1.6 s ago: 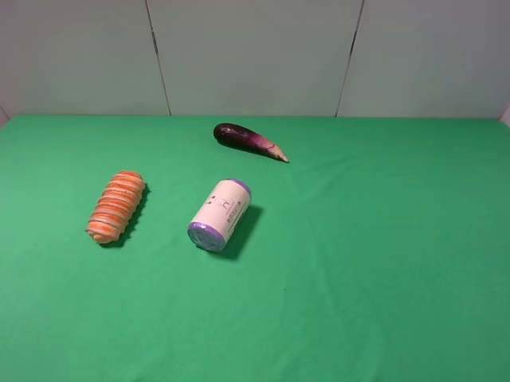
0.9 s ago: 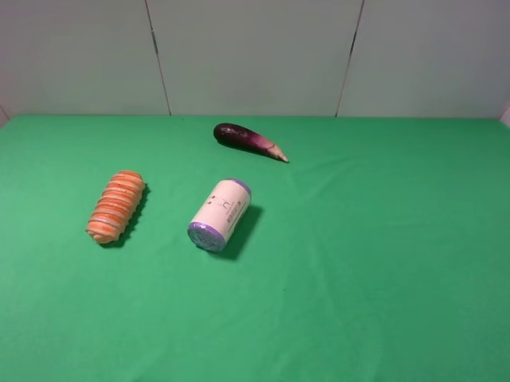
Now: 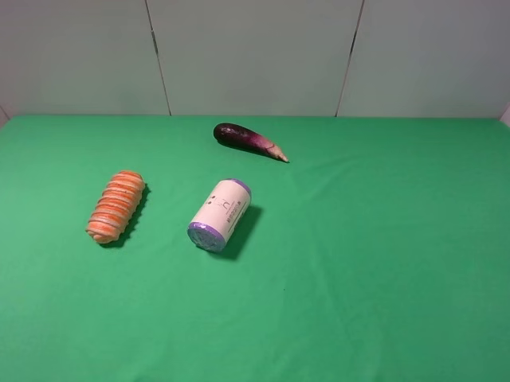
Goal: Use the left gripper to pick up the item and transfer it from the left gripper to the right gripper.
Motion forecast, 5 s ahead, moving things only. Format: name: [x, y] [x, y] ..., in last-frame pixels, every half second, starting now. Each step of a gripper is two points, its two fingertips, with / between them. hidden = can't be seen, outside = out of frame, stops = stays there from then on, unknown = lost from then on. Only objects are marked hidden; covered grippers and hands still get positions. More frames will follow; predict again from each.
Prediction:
orange ridged bread roll: [116, 206] [116, 206] [116, 206] [116, 206] [116, 206] [116, 206] [116, 206] [116, 207] [116, 205] [116, 194] [100, 173]
left gripper: outside outside outside [3, 206]/[42, 212] [19, 214]/[91, 220] [47, 220]/[112, 226] [74, 227]/[134, 232] [84, 225]/[125, 232] [90, 221]/[118, 229] [90, 211]/[118, 218] [72, 192]/[101, 200]

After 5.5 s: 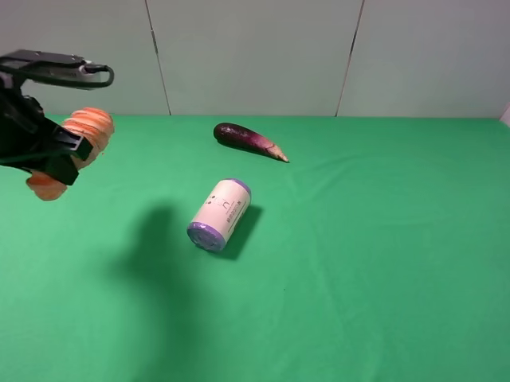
orange ridged bread roll: [72, 153] [77, 123] [137, 135] [210, 140] [273, 147] [307, 157] [337, 164] [350, 160] stops
left gripper: [40, 174]/[72, 184] [44, 145]/[72, 157] [101, 157]/[124, 169] [178, 160]/[198, 176] [243, 167]/[259, 186] [271, 182]/[283, 207] [297, 193]/[305, 223] [311, 190]/[319, 221] [308, 189]/[314, 220] [299, 181]/[295, 213] [291, 172]/[276, 206]
right gripper: outside outside outside outside [383, 135]/[431, 159] [368, 129]/[411, 153] [357, 125]/[396, 149] [359, 129]/[394, 149] [372, 137]/[387, 146] stops

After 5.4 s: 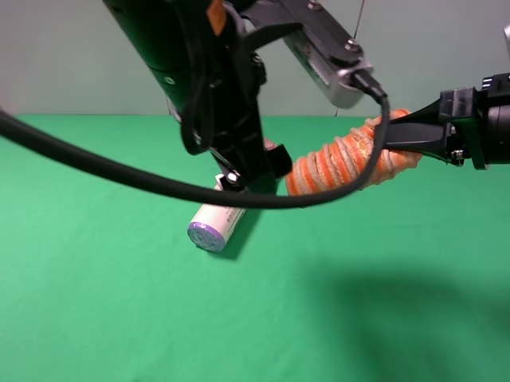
orange ridged bread roll: [353, 158] [356, 168] [361, 182] [363, 184] [363, 183] [364, 184] [366, 187] [370, 195] [365, 196] [352, 196] [339, 201]
left gripper: [284, 166]/[261, 201] [173, 220]/[133, 240] [63, 253]/[25, 284] outside outside outside outside outside outside outside outside
right gripper: [375, 136]/[390, 146] [377, 144]/[392, 153] [379, 158]/[395, 167] [381, 160]/[396, 168] [382, 160]/[397, 168] [383, 161]/[398, 169] [384, 163]/[399, 171] [387, 171]/[401, 178] [379, 171]/[394, 178] [364, 173]/[380, 178] [350, 179]/[367, 184]

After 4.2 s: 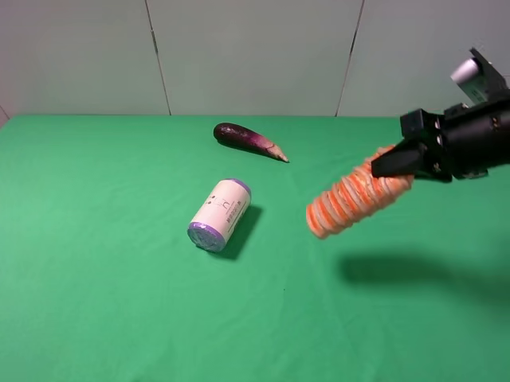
orange ridged bread roll: [359, 193] [347, 198] [334, 203] [327, 205] [323, 205] stops
right gripper: [372, 169]/[388, 175] [358, 175]/[375, 181] [344, 182]/[361, 186] [337, 184]/[361, 190] [334, 182]/[370, 192] [335, 171]/[375, 182] [349, 145]/[392, 154] [388, 110]/[441, 116] [432, 112]/[491, 119] outside outside

